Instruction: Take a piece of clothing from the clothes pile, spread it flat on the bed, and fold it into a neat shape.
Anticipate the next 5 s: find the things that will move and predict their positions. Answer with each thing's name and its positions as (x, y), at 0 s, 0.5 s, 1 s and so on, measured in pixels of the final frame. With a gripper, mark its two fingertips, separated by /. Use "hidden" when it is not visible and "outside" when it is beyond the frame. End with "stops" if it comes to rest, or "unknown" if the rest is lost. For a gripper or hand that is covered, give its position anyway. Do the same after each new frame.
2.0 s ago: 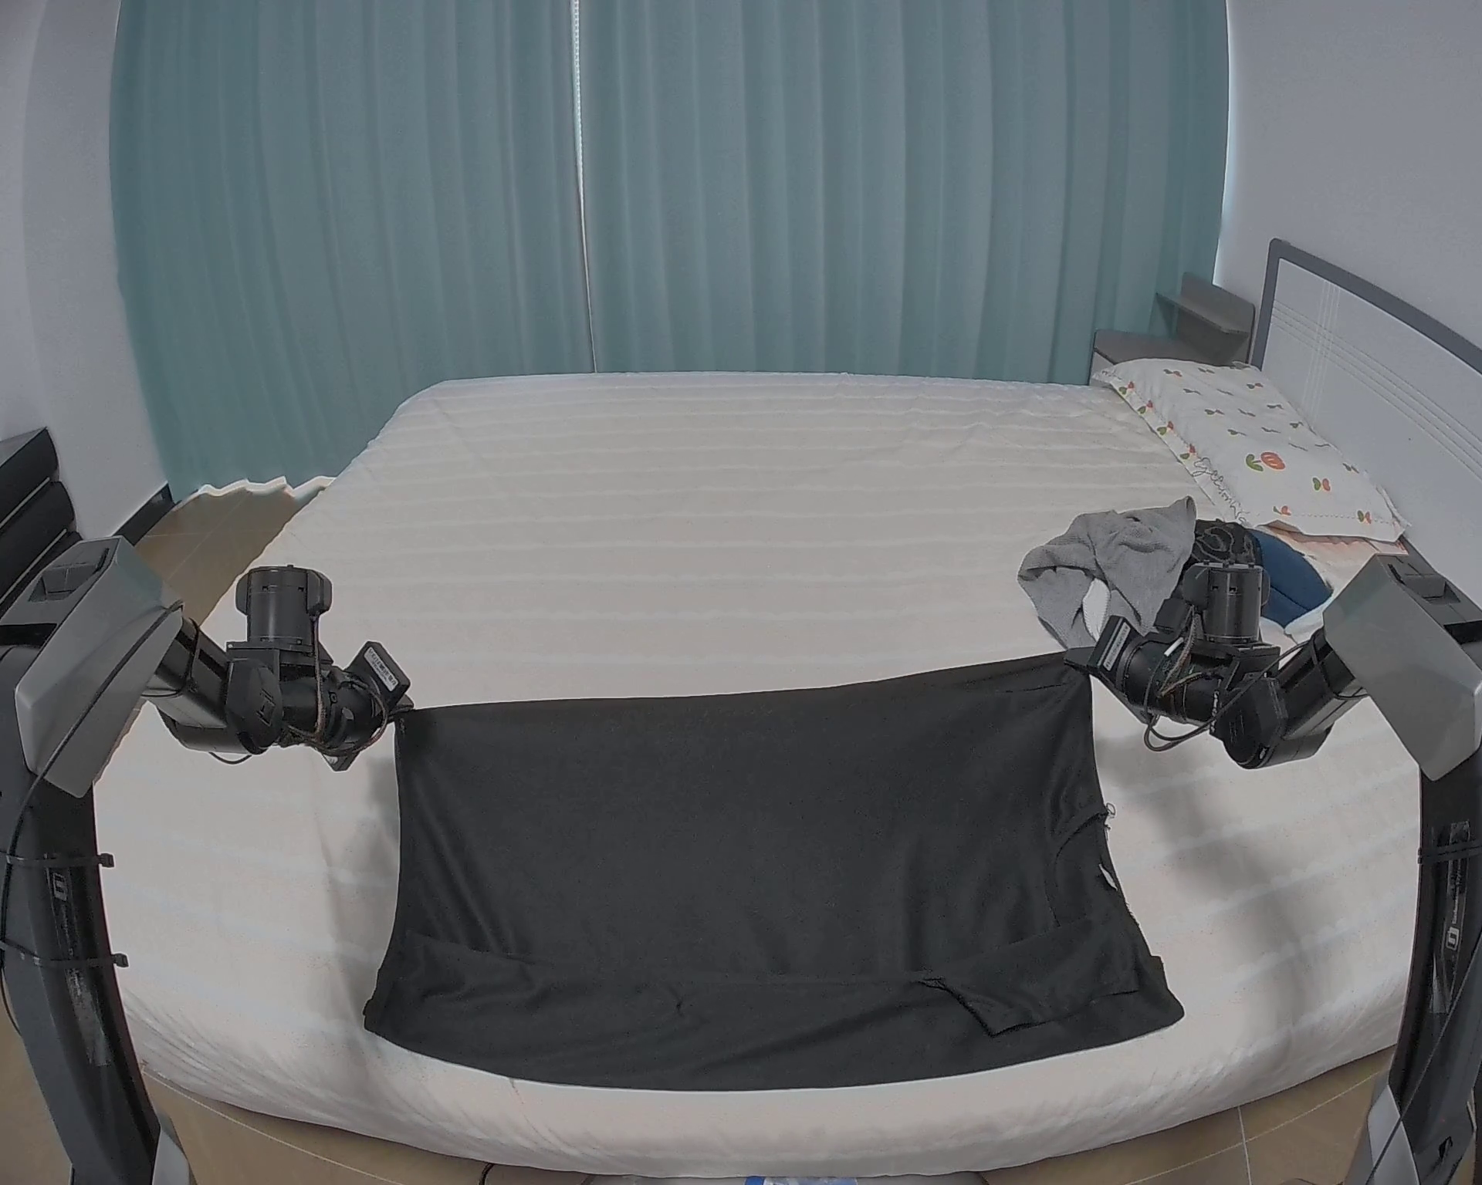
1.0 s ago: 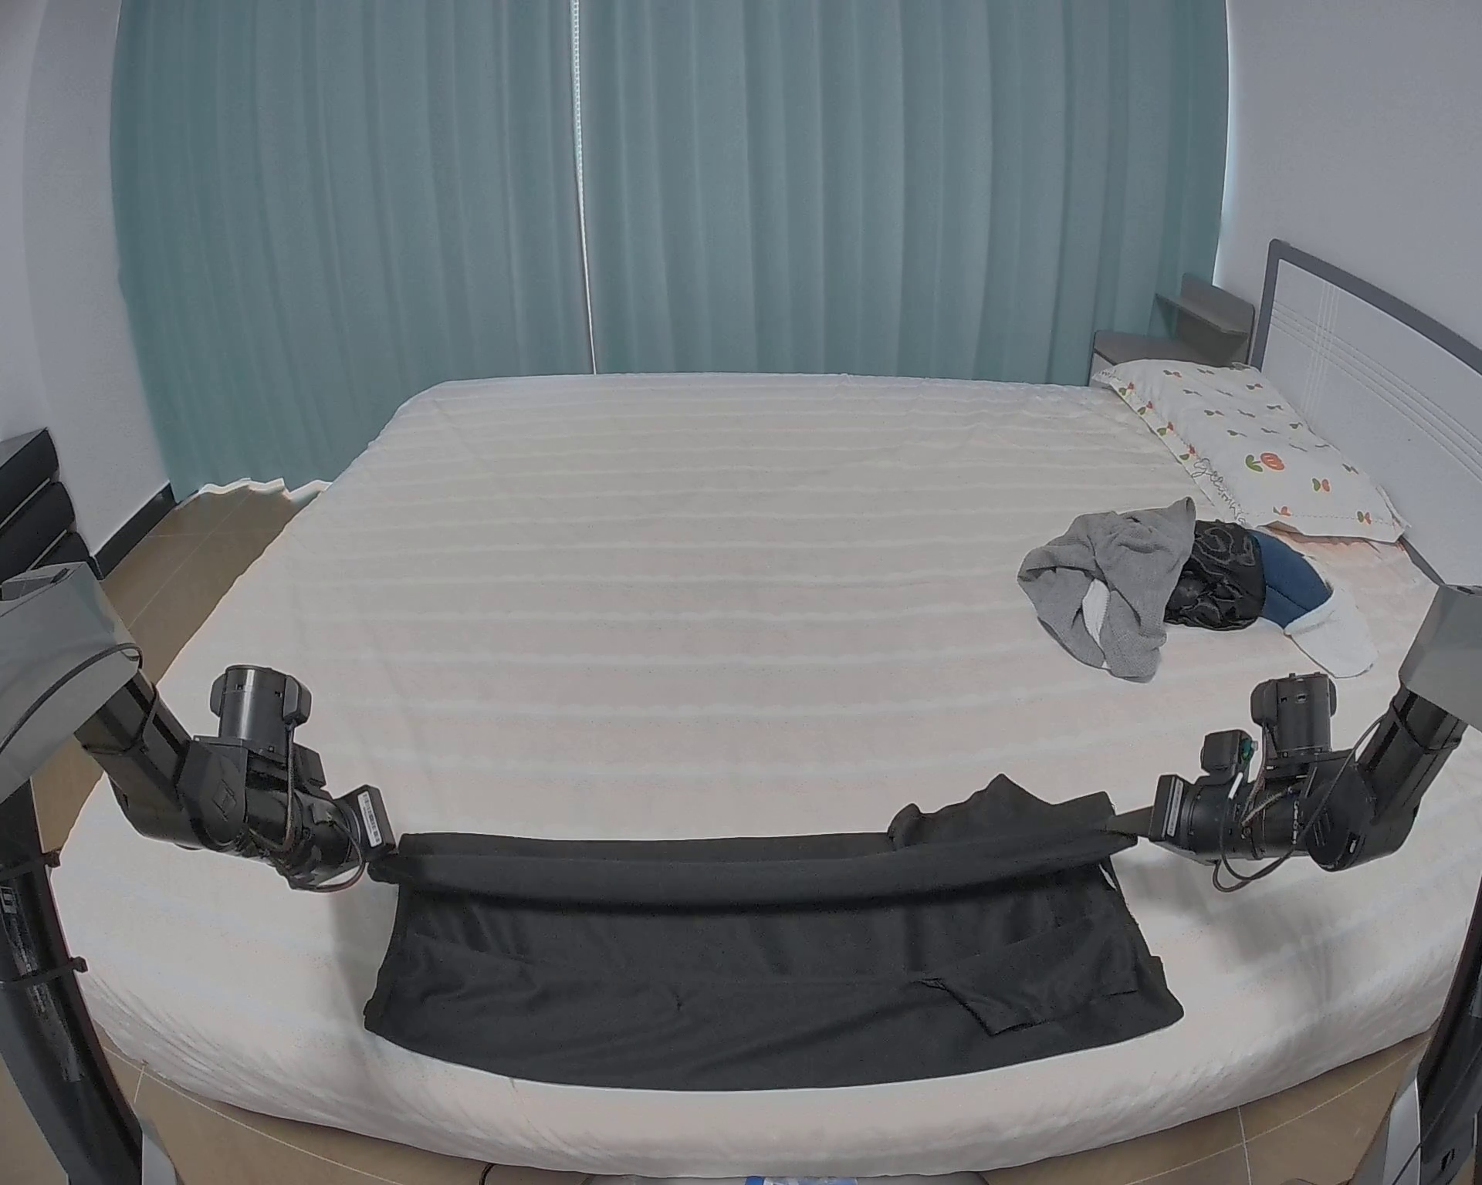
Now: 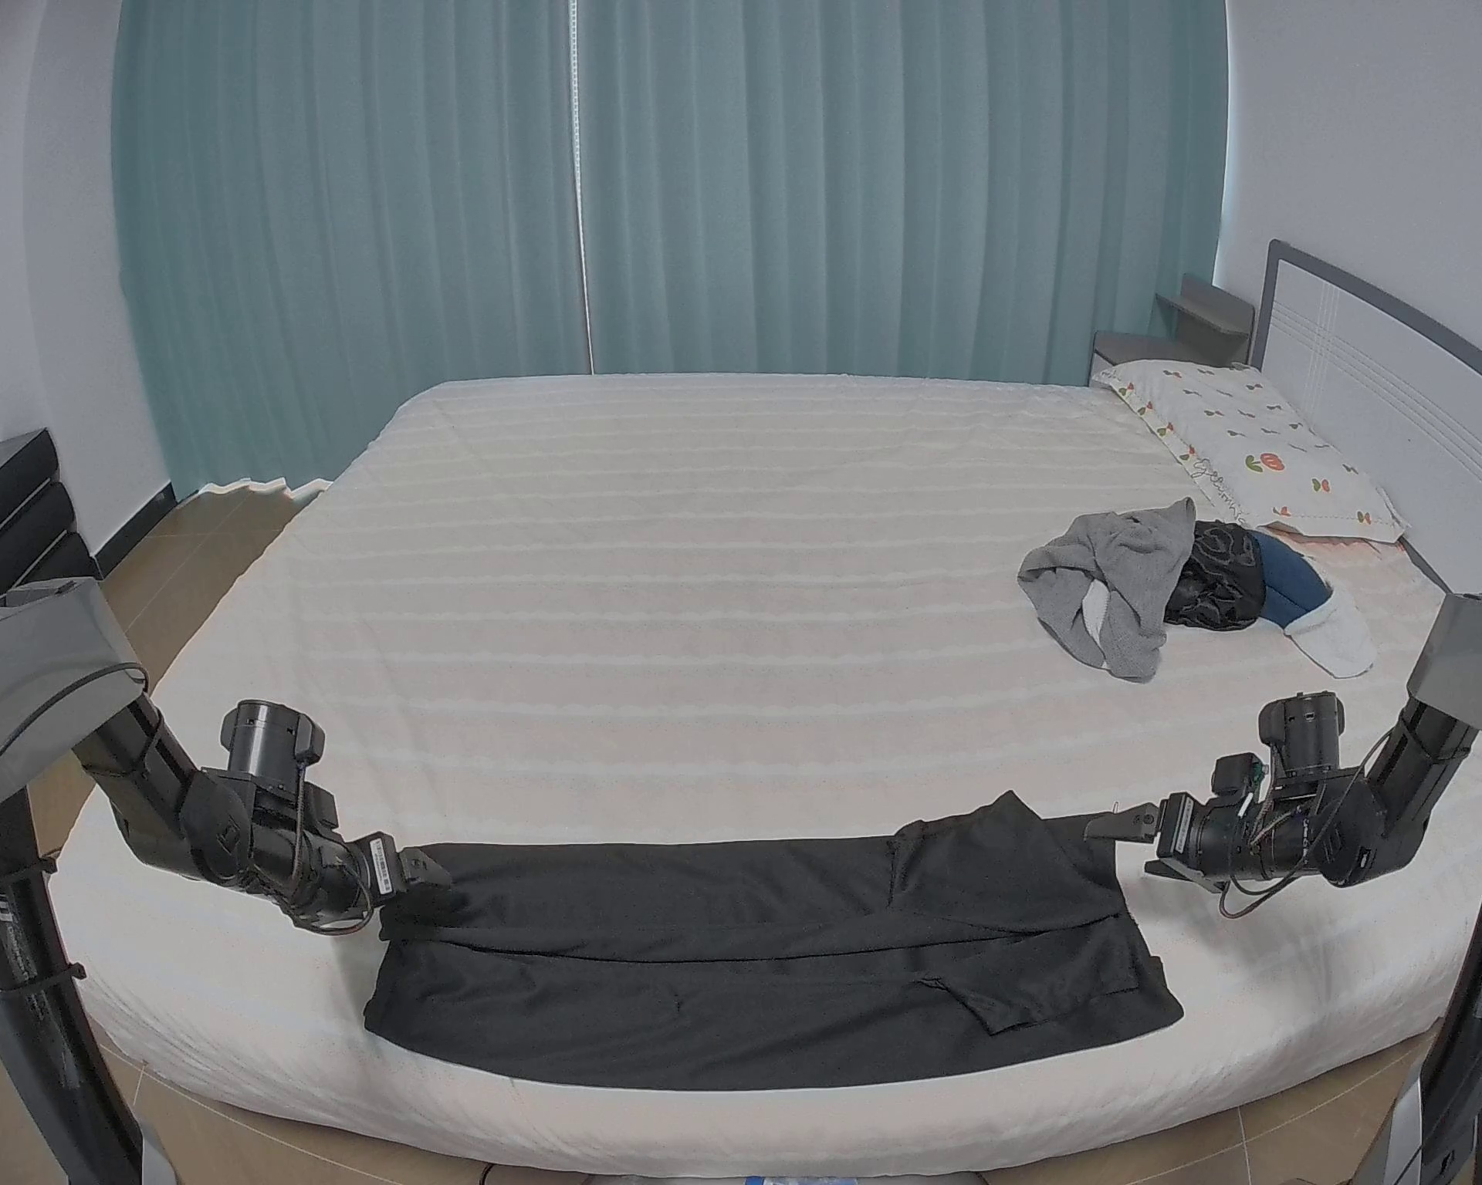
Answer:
robot's left gripper: (359, 907)/(443, 876) (378, 872)/(449, 816) (421, 850)/(425, 846) (402, 838)/(405, 834) (394, 824)/(397, 820) (400, 831)/(403, 828) (401, 834)/(404, 831) (384, 860)/(431, 807) (381, 862)/(432, 787) stops
robot's right gripper: (1095, 815)/(1152, 853) (1110, 776)/(1159, 843) (1107, 784)/(1155, 850) (1102, 790)/(1150, 856) (1098, 790)/(1148, 854) (1092, 801)/(1124, 841) (1110, 809)/(1112, 812) (1102, 765)/(1137, 813) (1032, 802)/(1091, 841) (1012, 813)/(1076, 840) (1058, 850)/(1062, 851)

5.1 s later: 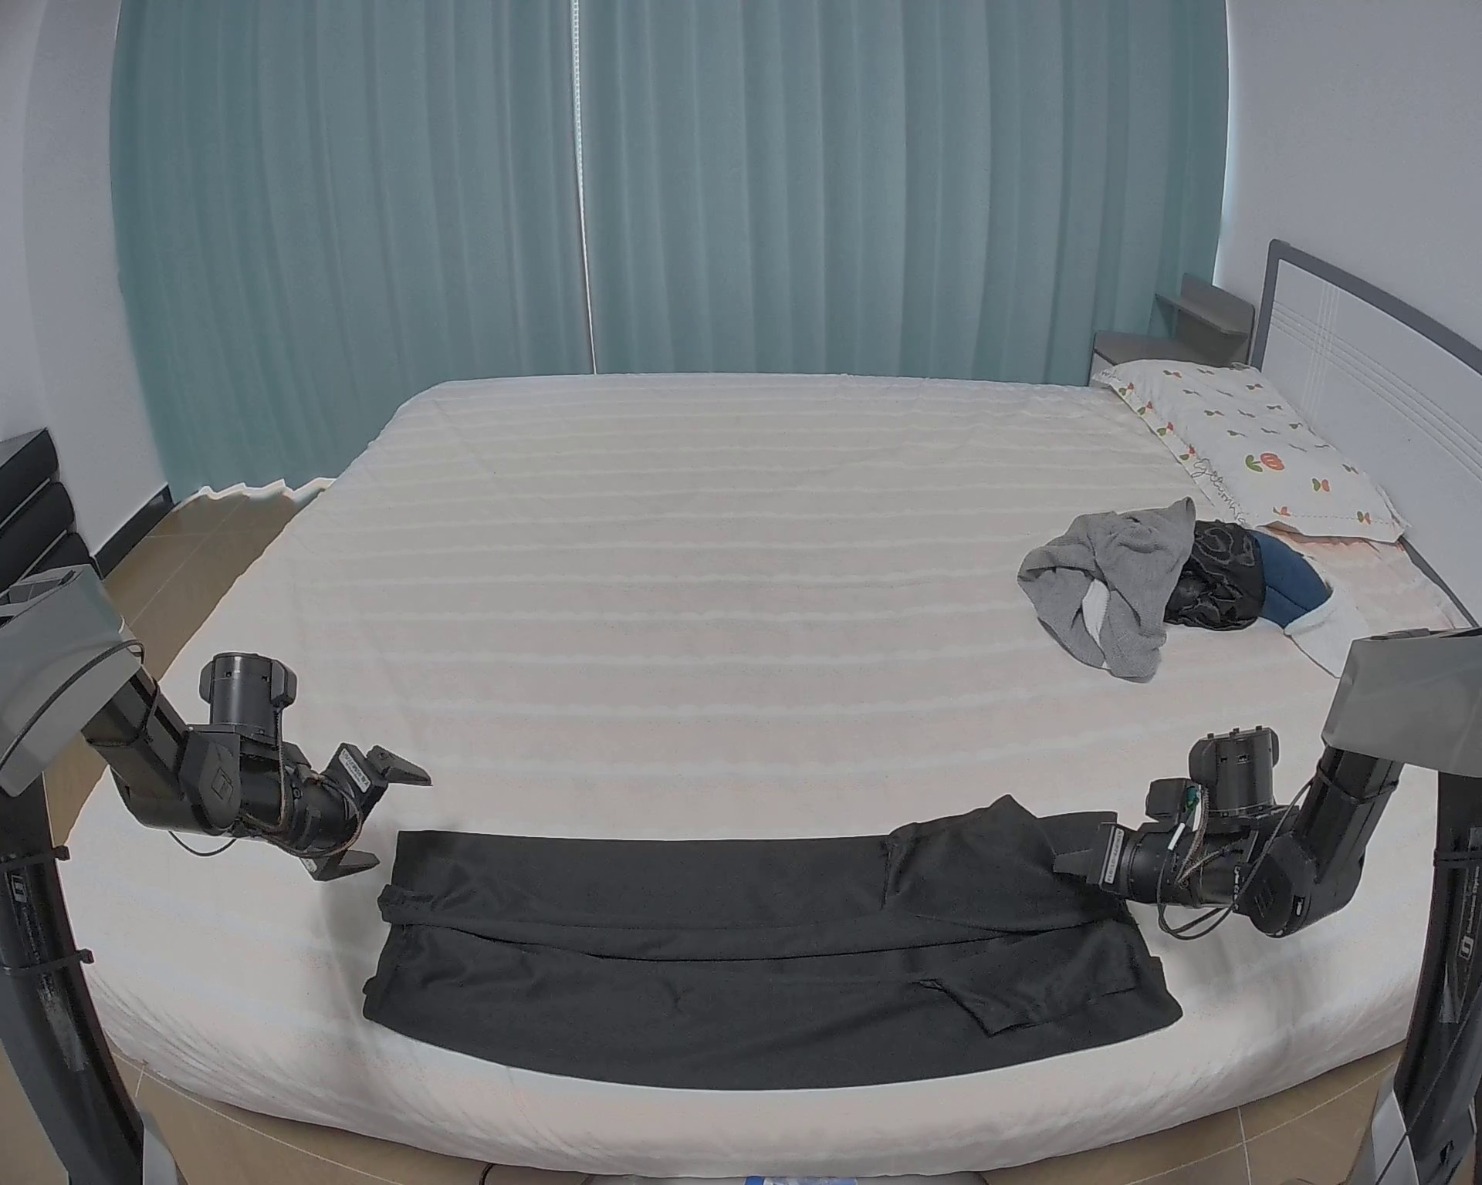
black shirt: (771, 949) (771, 949) (771, 951) (771, 951) (771, 936) (769, 907) stops
robot's left gripper: (376, 858)/(426, 782) (376, 859)/(426, 783) (376, 859)/(426, 784) (375, 863)/(426, 787) (377, 893)/(436, 821) (381, 896)/(448, 834) (411, 866)/(415, 863) (394, 884)/(424, 858) (389, 817)/(443, 745) (404, 814)/(461, 748) (423, 793)/(426, 789)
robot's right gripper: (1063, 853)/(1066, 854) (1084, 859)/(1087, 860) (1094, 876)/(1098, 877) (1074, 849)/(1136, 877) (1109, 819)/(1158, 884) (1105, 832)/(1153, 897) (1111, 829)/(1158, 893) stops

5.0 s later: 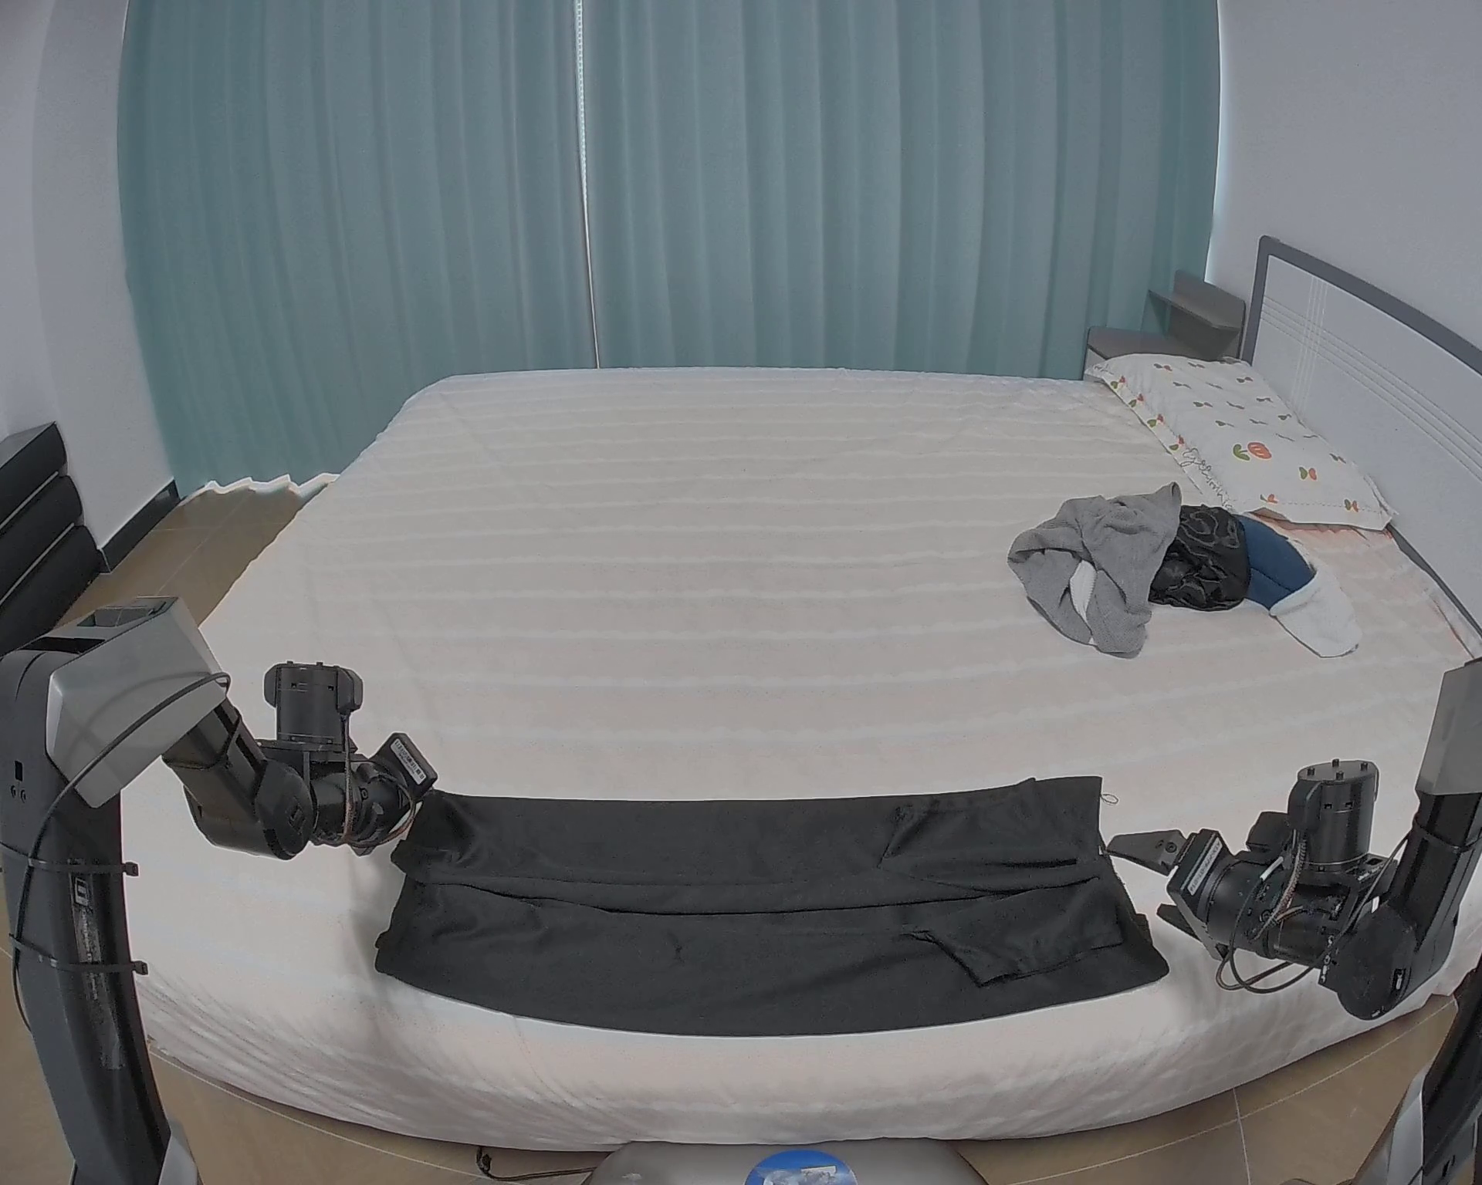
black shirt: (769, 907) (769, 905) (769, 905) (769, 905) (769, 905) (767, 891) (764, 868) stops
robot's left gripper: (423, 793)/(426, 789) (415, 776)/(418, 772) (390, 815)/(440, 745) (379, 868)/(424, 787) stops
robot's right gripper: (1117, 836)/(1164, 900) (1115, 841)/(1163, 904) (1120, 827)/(1168, 891) (1084, 831)/(1133, 910) (1036, 870)/(1087, 946) (1021, 889)/(1073, 963) (1016, 863)/(1064, 939) (1024, 839)/(1069, 916) (1012, 856)/(1057, 929) (1015, 849)/(1059, 923) (1013, 842)/(1054, 919)

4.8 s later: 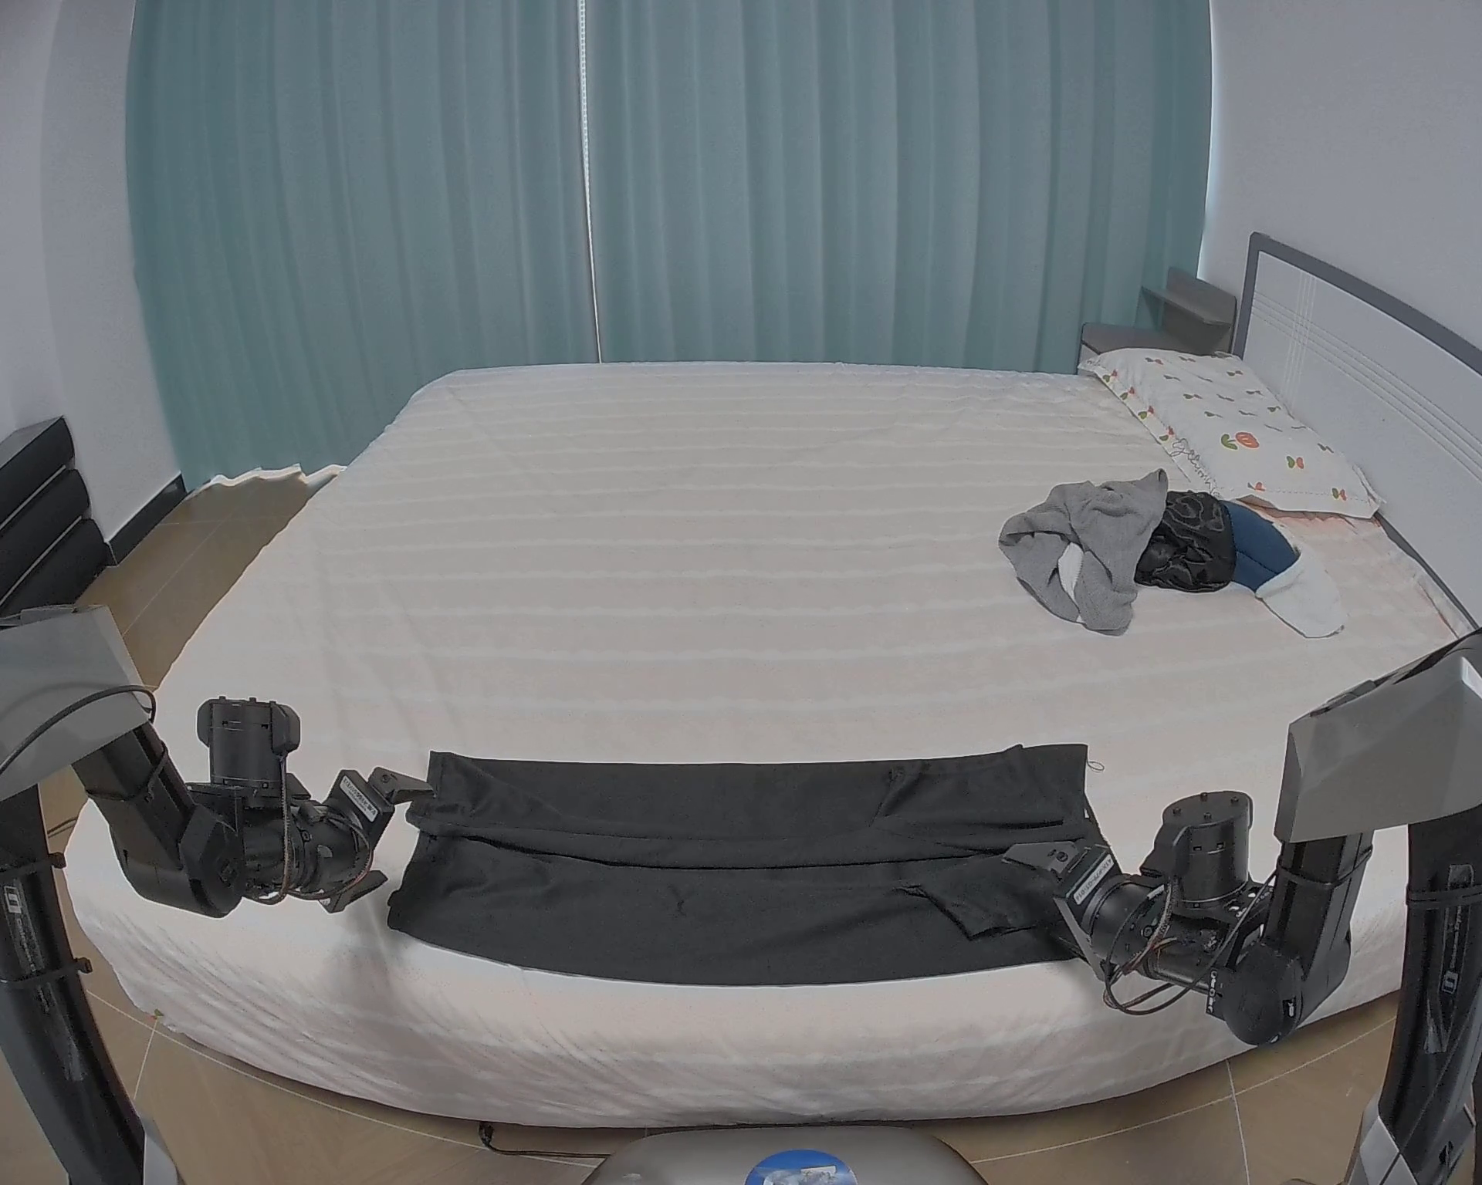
robot's right gripper: (1014, 843)/(1056, 919) (1021, 860)/(1048, 910) (1035, 884)/(1037, 888) (1038, 886)/(1040, 890) (1038, 922)/(1040, 926) (1024, 891)/(1075, 960) (1069, 805)/(1109, 885) (1030, 845)/(1077, 914) (1074, 830)/(1118, 902) (1108, 792)/(1145, 869) (1107, 796)/(1146, 872)

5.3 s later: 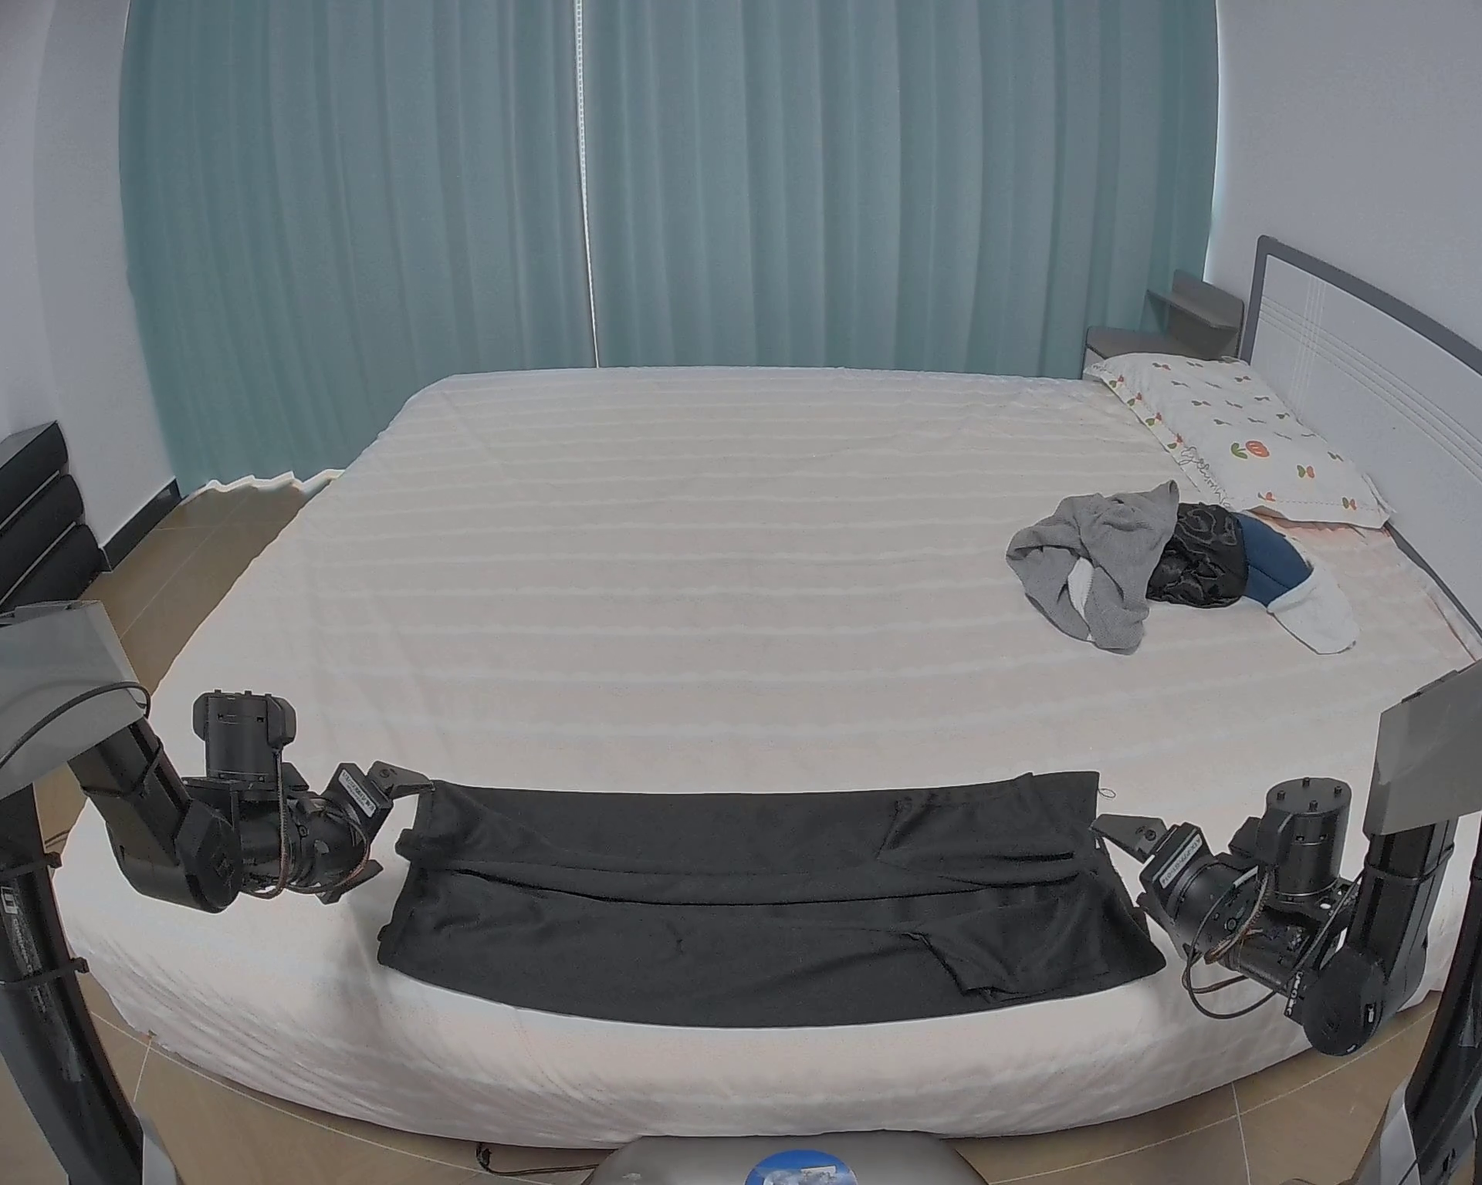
black shirt: (769, 900) (767, 900) (766, 900) (766, 900) (766, 900) (767, 900) (769, 901) (769, 903) (769, 904) (770, 916) (771, 934)
robot's left gripper: (378, 865)/(427, 788) (381, 870)/(431, 795) (382, 873)/(432, 798) (383, 874)/(433, 799) (383, 875)/(433, 799) (382, 875)/(433, 800) (382, 875)/(433, 799) (382, 875)/(433, 800) (382, 872)/(432, 796) (380, 874)/(432, 800) (386, 894)/(459, 842)
robot's right gripper: (1098, 820)/(1140, 892) (1080, 875)/(1129, 931) (1072, 898)/(1121, 949) (1066, 908)/(1113, 954) (1098, 943)/(1101, 946) (1114, 944)/(1117, 947) (1124, 945)/(1127, 947) (1122, 966)/(1126, 968) (1101, 920)/(1157, 963) (1122, 869)/(1168, 922) (1138, 852)/(1182, 908)

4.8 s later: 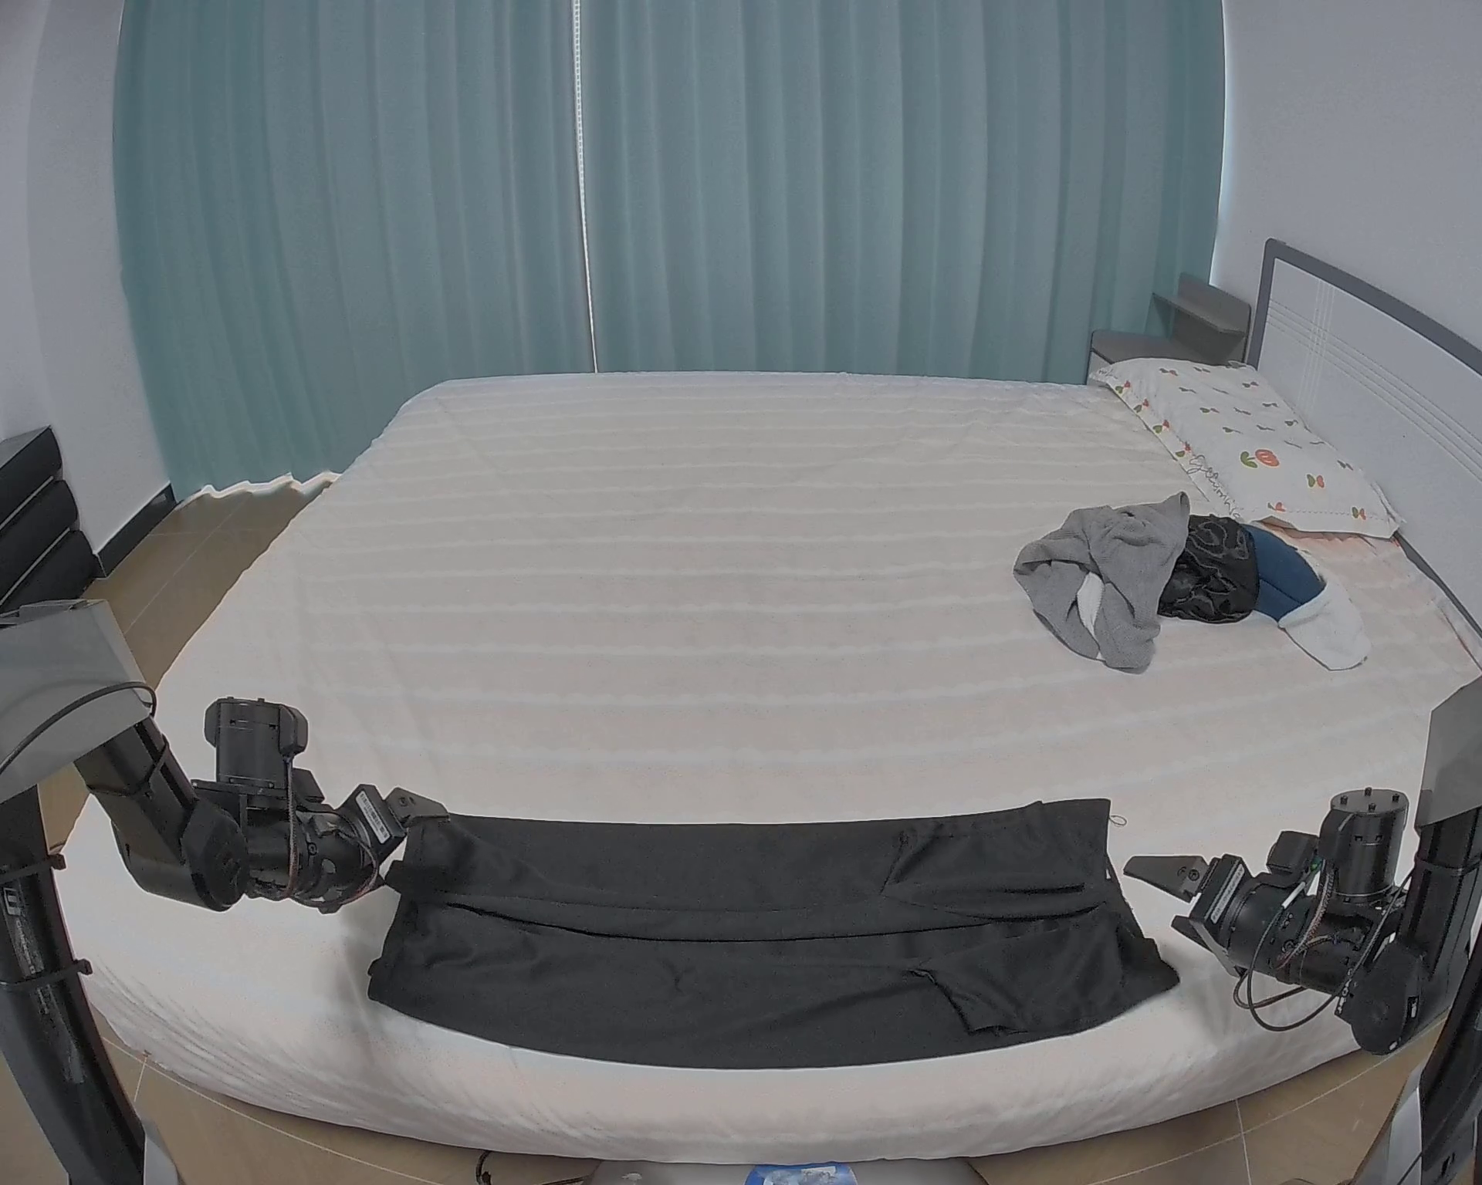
black shirt: (771, 933) (771, 935) (771, 935) (771, 935) (771, 935) (771, 925) (771, 900) (741, 904) (711, 907) (651, 912) (621, 921)
robot's left gripper: (384, 884)/(449, 824) (394, 886)/(473, 845) (405, 909)/(490, 881) (443, 902)/(451, 899) (440, 886)/(447, 883) (442, 882)/(449, 879) (447, 869)/(454, 865) (474, 847)/(481, 843) (541, 827)/(550, 823) (662, 809)/(672, 806) (711, 833)/(759, 812)

